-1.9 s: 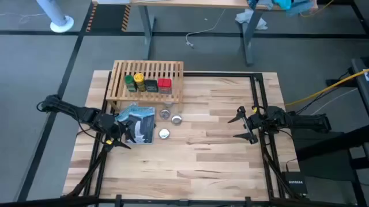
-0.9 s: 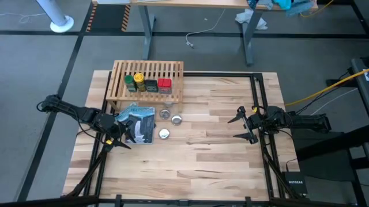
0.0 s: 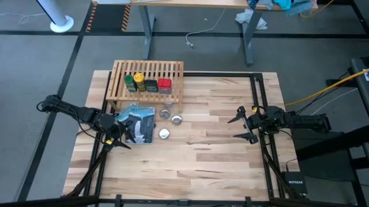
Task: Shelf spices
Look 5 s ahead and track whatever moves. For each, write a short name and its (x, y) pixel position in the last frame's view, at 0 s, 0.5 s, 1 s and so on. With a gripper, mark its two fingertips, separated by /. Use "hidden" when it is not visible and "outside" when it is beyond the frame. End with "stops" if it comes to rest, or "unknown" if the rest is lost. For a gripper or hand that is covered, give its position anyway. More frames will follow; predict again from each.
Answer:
robot's left gripper: (135, 143)/(131, 148) (135, 143)/(131, 148) (135, 143)/(131, 148) (137, 140)/(133, 145) (139, 136)/(137, 141) (143, 124)/(142, 130) (142, 111)/(142, 116) (138, 106)/(138, 112) (124, 92)/(125, 99) (114, 85)/(118, 90) (113, 84)/(117, 89)
robot's right gripper: (233, 136)/(228, 123) (229, 128)/(227, 115) (229, 126)/(227, 114) (229, 111)/(231, 100) (229, 110)/(231, 100) (229, 110)/(231, 100) (229, 110)/(231, 100) (229, 110)/(231, 100) (229, 112)/(230, 102) stops

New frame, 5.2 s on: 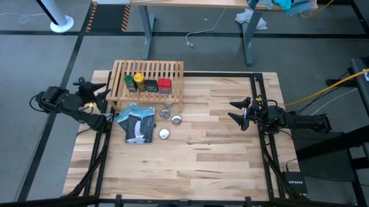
robot's left gripper: (106, 84)/(111, 89) (108, 88)/(110, 93) (108, 88)/(111, 93) (112, 91)/(114, 96) (118, 88)/(121, 94) (119, 89)/(123, 94) (116, 86)/(125, 93) (117, 86)/(128, 95) (118, 88)/(131, 95) (116, 87)/(129, 92) (118, 86)/(131, 92)

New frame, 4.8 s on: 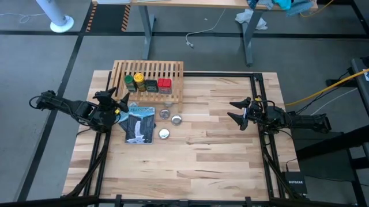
robot's left gripper: (117, 87)/(130, 93) (116, 85)/(129, 90) (110, 82)/(124, 86) (109, 80)/(121, 86) (117, 83)/(126, 93) (112, 77)/(121, 89) (102, 69)/(113, 82) (98, 63)/(109, 78) (100, 67)/(110, 82) (121, 84)/(122, 103) (125, 70)/(130, 89)

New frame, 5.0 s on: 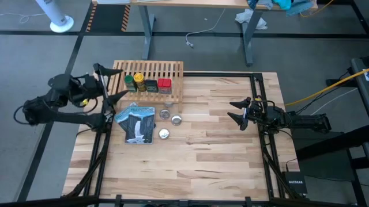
green-capped spice jar: (130, 83) (130, 83) (130, 83) (130, 83) (130, 83) (130, 83) (130, 83) (126, 85) (124, 88) (132, 90) (148, 94)
robot's left gripper: (125, 70)/(130, 89) (121, 60)/(130, 75) (118, 68)/(128, 79) (124, 77)/(133, 88) (127, 78)/(136, 88) (128, 79)/(136, 86) (129, 80)/(135, 86) (124, 81)/(130, 87) (124, 86)/(128, 91) (133, 85)/(135, 92) (151, 89)/(152, 97)

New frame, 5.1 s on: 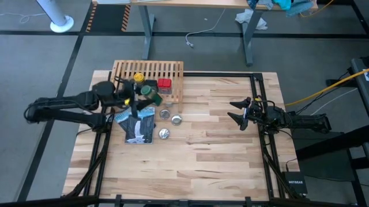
green-capped spice jar: (152, 95) (168, 110) (176, 117) (185, 123) (188, 125) (191, 125) (193, 126) (195, 127) stops
robot's left gripper: (154, 91)/(155, 100) (169, 105)/(171, 115) (182, 118)/(185, 127) (187, 120)/(190, 128) (192, 122)/(196, 130) (193, 121)/(197, 128) (194, 122)/(198, 129) (195, 120)/(199, 131) (197, 118)/(200, 131) (198, 112)/(201, 127) (183, 93)/(189, 110)

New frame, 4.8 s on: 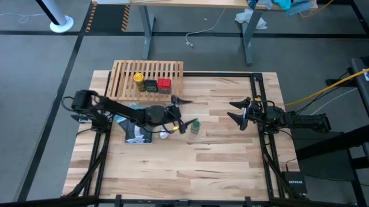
robot's left gripper: (193, 102)/(197, 118) (160, 80)/(170, 96) (122, 70)/(136, 82) (117, 76)/(130, 87) (118, 80)/(130, 89) (122, 80)/(134, 88) (128, 78)/(138, 87) (135, 76)/(143, 86) (139, 75)/(146, 85) (139, 78)/(144, 84) (137, 78)/(141, 83)

